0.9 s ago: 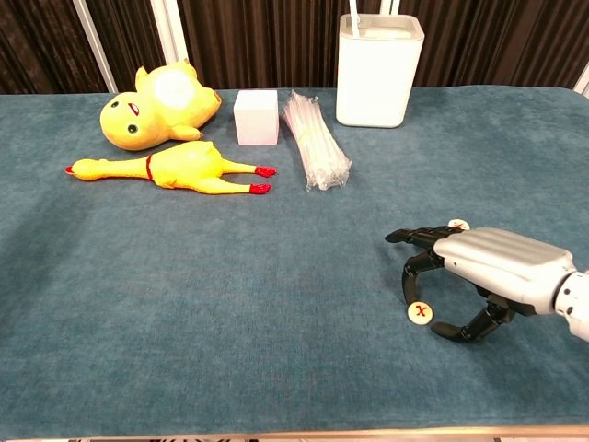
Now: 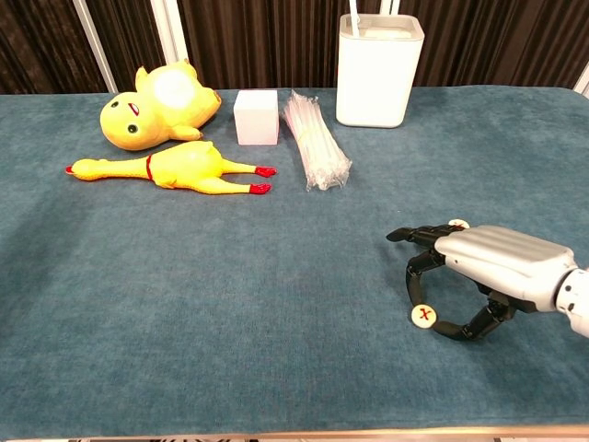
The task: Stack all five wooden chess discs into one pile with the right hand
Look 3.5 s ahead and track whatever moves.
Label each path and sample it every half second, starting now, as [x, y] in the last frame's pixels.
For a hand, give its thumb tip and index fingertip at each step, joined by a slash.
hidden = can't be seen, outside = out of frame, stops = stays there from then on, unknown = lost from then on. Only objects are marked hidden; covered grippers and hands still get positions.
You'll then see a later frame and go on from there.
wooden chess disc with red character: [423, 316] [429, 295] [447, 226] [462, 214] [463, 217] [462, 220] stops
right robot hand: [433, 325]/[419, 307] [438, 303]/[423, 284] [457, 235]/[442, 216] [470, 221]/[457, 204] [471, 224]/[458, 208] [471, 227]/[456, 210] [473, 223]/[449, 198] [485, 198]/[450, 159]

